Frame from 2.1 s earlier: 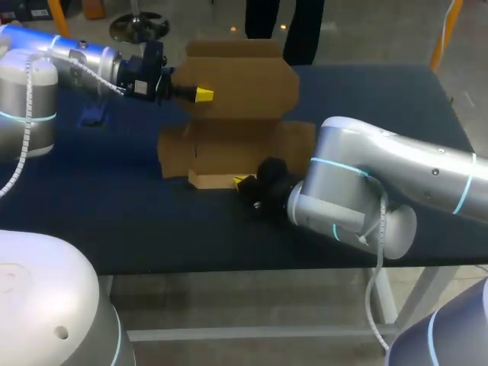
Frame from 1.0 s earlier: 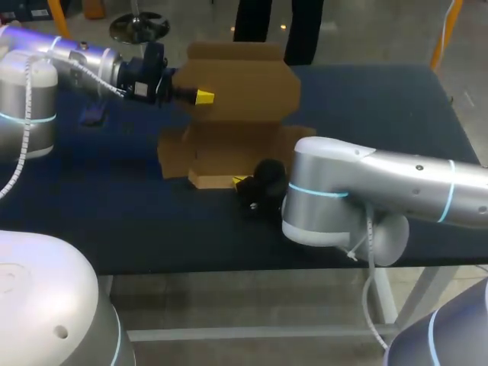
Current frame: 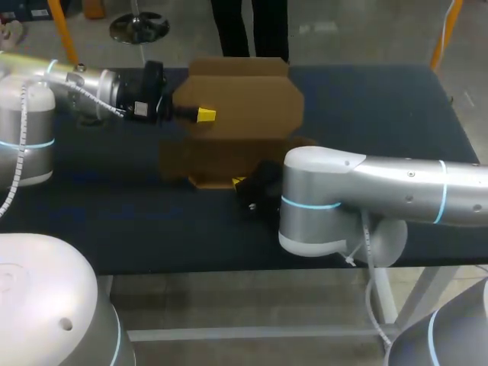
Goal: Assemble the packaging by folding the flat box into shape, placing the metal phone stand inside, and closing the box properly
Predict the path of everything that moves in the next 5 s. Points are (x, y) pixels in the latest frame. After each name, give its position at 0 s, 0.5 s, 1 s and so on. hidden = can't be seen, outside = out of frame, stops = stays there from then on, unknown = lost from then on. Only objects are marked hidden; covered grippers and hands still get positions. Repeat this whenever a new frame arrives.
robot's left gripper: (208, 113) (207, 120) (209, 120) (207, 124) stops
robot's right gripper: (239, 182) (239, 183) (239, 182) (239, 183) (239, 183) (239, 183) (238, 182) (250, 191) (279, 207) (310, 211) (342, 205)

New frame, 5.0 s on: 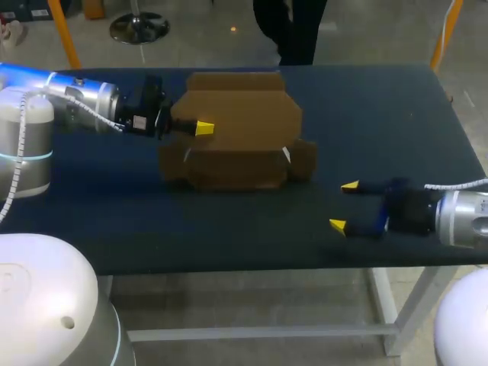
robot's right gripper: (342, 205) (354, 190) (345, 177) (330, 163) (316, 155) (308, 157) (303, 160) (302, 164) (298, 168) (293, 173) (287, 175)

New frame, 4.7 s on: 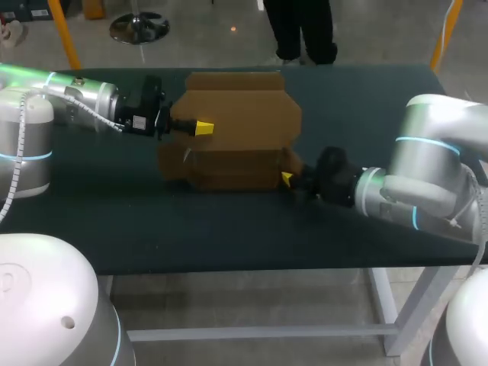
robot's right gripper: (291, 173) (285, 177) (281, 178) (282, 183) (285, 188) (300, 192) (320, 187) (323, 181) (310, 171) (300, 168) (291, 168)

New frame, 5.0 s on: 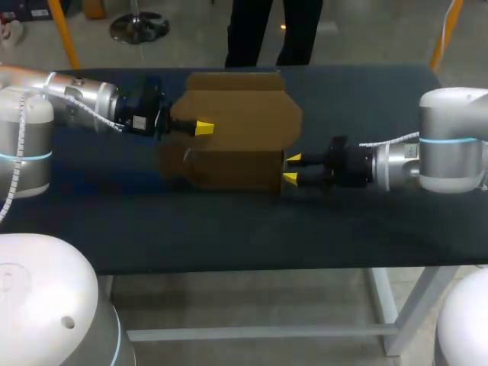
brown cardboard box: (232, 133) (231, 133) (231, 133) (231, 133) (229, 132) (228, 130) (229, 129) (230, 126) (232, 122) stops
robot's right gripper: (291, 168) (284, 168) (282, 171) (280, 171) (276, 172) (273, 170) (274, 166) (276, 163) (276, 160) (274, 160) (275, 164)

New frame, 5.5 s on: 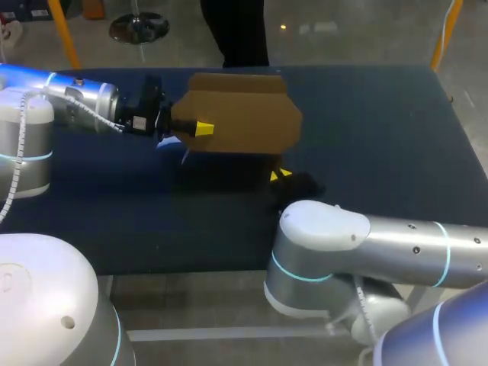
brown cardboard box: (234, 120) (234, 120) (234, 120) (234, 123) (234, 128) (234, 133) (235, 137) (239, 133) (241, 132) stops
robot's left gripper: (207, 127) (207, 127) (207, 127) (207, 127) (207, 115) (205, 109) (204, 111) (210, 107) (215, 105) (213, 108) (215, 109)
robot's right gripper: (281, 175) (288, 183) (299, 184) (307, 188) (314, 191) (321, 194) (324, 195) (324, 197) (329, 198) (339, 203) (343, 204)

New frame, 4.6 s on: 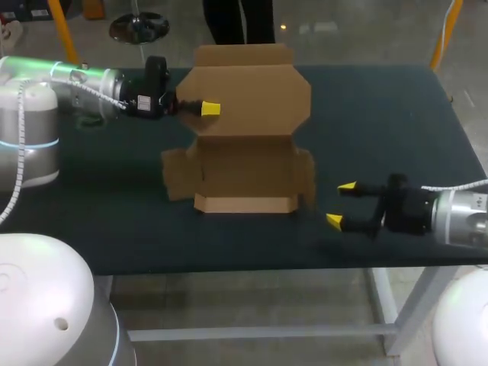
brown cardboard box: (242, 133) (243, 135) (243, 141) (242, 150) (242, 156) (242, 162) stops
robot's left gripper: (213, 108) (215, 110) (214, 121) (213, 135) (213, 143) (212, 151) stops

